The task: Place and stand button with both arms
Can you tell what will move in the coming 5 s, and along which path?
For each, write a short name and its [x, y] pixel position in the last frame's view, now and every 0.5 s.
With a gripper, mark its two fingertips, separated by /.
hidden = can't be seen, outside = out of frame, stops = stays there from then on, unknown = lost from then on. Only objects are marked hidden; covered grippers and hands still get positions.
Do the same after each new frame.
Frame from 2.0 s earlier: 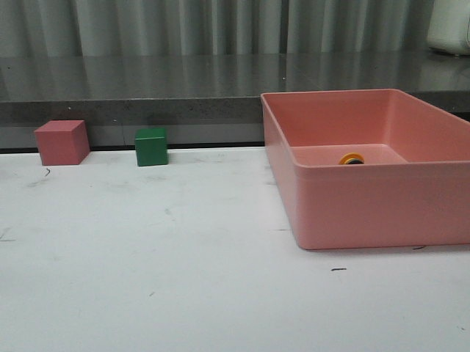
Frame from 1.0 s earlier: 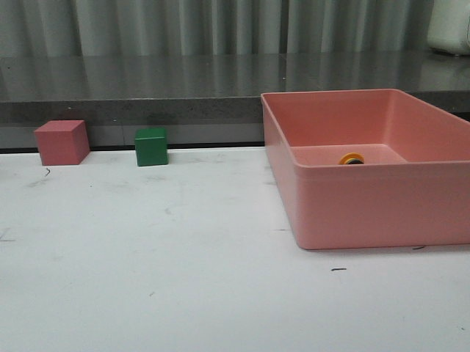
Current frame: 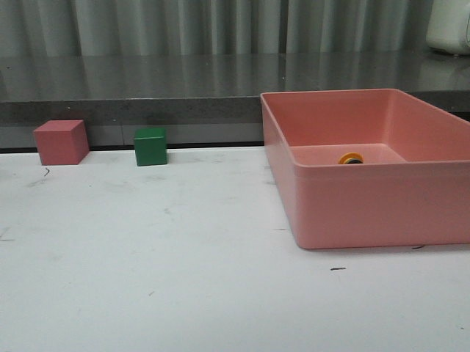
yellow-capped push button: [357, 175] [357, 175] [357, 175] [357, 175] [357, 175] [357, 175] [358, 175] [359, 176] [366, 101] [277, 74] [191, 136]
robot's right gripper: outside outside outside [461, 24]/outside [352, 97]/[404, 103] [334, 135]/[380, 138] [335, 176]/[375, 178] [343, 183]/[367, 184] [343, 105]/[368, 107] [252, 61]/[279, 66] [159, 130]/[189, 134]

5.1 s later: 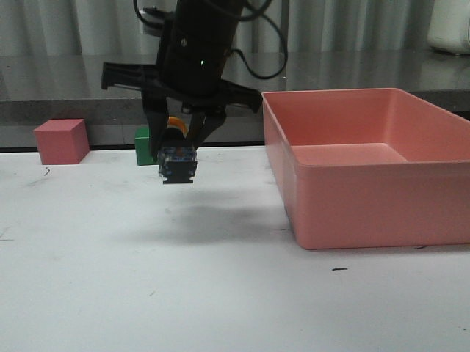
yellow-capped push button: [176, 151] [174, 174] [172, 197] [169, 205] [166, 207] stops
robot's right gripper: [155, 147]/[184, 151] [151, 180]/[178, 184] [153, 200]/[180, 202] [137, 199]/[176, 206] [129, 156]/[176, 167] [152, 98]/[153, 99] [248, 30]/[248, 30] [437, 44]/[437, 44] outside outside outside

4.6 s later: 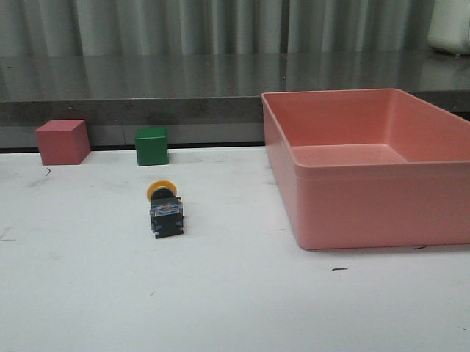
robot's left gripper: outside outside [69, 48]/[125, 44] [120, 116]/[171, 110] [140, 166]/[190, 157] [149, 196]/[200, 188] [146, 197]/[197, 190] [142, 196]/[194, 191] [142, 208]/[193, 203] [153, 207]/[180, 204] [158, 201]/[181, 198]

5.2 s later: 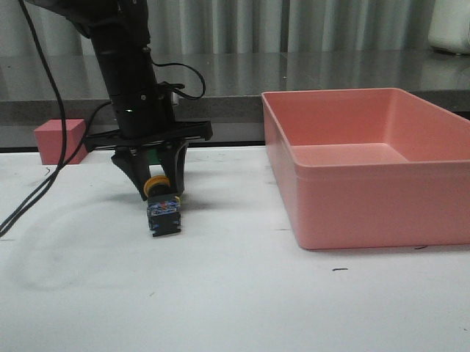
yellow-capped push button: [162, 206] [142, 159] [129, 129] [123, 69] [122, 71] [135, 139] [148, 182] [158, 190] stops
robot's left gripper: [158, 200]/[181, 198] [149, 156]/[172, 154] [127, 117]/[151, 118] [130, 17]/[154, 20] [116, 32]/[140, 36] [138, 91]/[158, 101] [157, 147]/[175, 159] [159, 159]/[182, 173] [157, 147]/[189, 166] [187, 88]/[204, 97] outside

